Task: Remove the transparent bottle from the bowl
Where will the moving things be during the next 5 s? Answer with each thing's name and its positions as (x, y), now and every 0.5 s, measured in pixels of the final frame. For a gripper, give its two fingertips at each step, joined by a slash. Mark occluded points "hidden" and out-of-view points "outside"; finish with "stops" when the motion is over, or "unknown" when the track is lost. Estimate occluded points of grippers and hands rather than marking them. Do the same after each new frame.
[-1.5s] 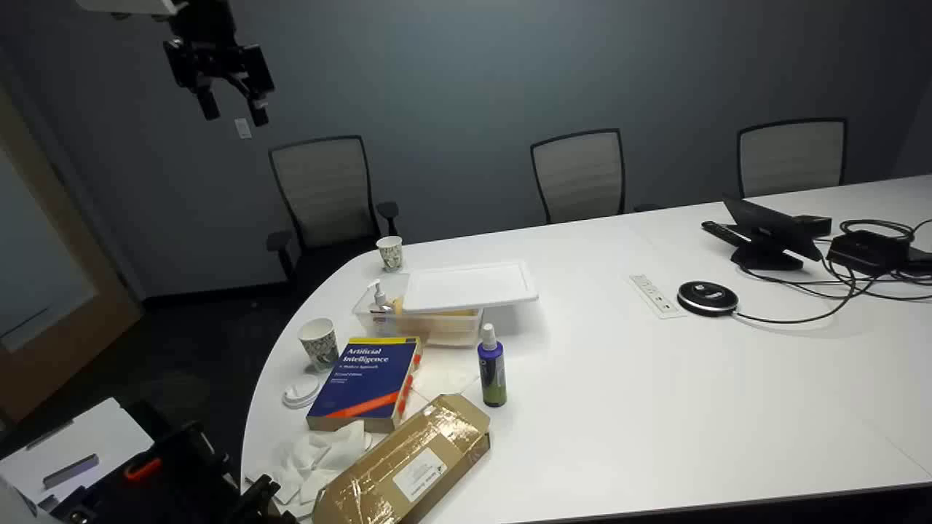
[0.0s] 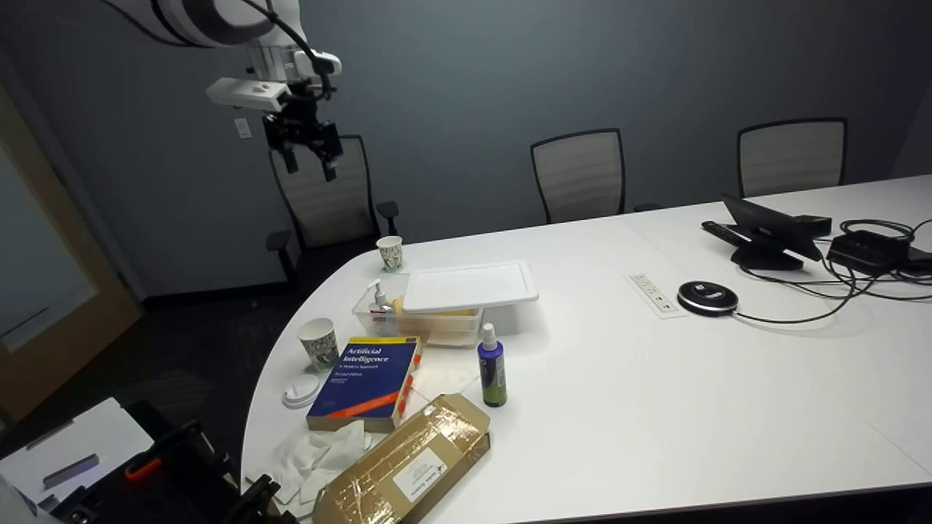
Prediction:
transparent pump bottle: (383, 310) (383, 310) (383, 310) (383, 310) (383, 310) (383, 310) (383, 310) (379, 296) (392, 282) (419, 273) (446, 265)
gripper: (332, 179)/(297, 172) (366, 228)/(334, 220) (379, 255)/(350, 246) (386, 274)/(358, 266) (392, 288)/(365, 279) (390, 293)/(373, 287) (382, 294)/(376, 292) (380, 282)/(374, 280) (371, 250)/(364, 248) (382, 216)/(376, 214) (437, 231)/(432, 228)

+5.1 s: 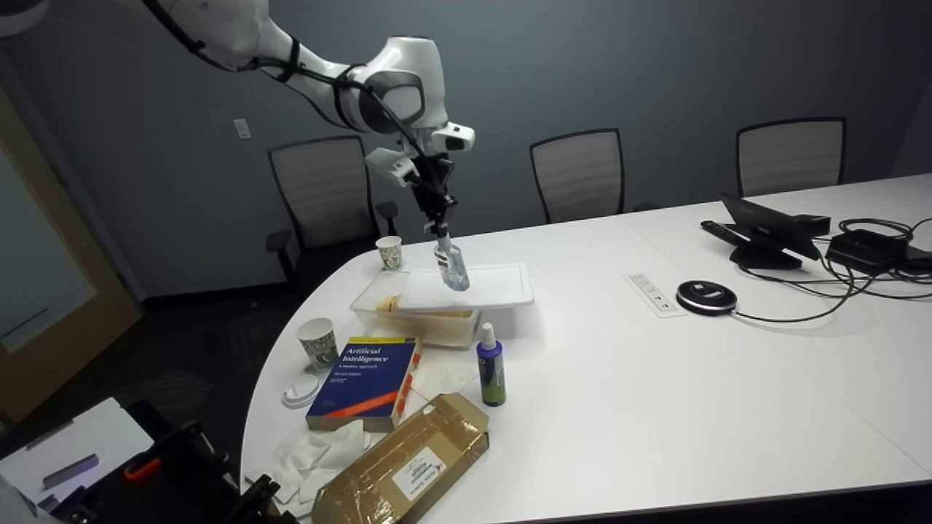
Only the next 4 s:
transparent pump bottle: (450, 263) (447, 290) (441, 314) (448, 333) (451, 347) stops
gripper: (443, 236)/(437, 232) (446, 263)/(442, 259) (434, 286)/(430, 281) (441, 307)/(437, 302) (444, 319)/(441, 314) (448, 324)/(442, 314) (450, 309)/(435, 288) (422, 265)/(404, 247) (403, 243)/(383, 229)

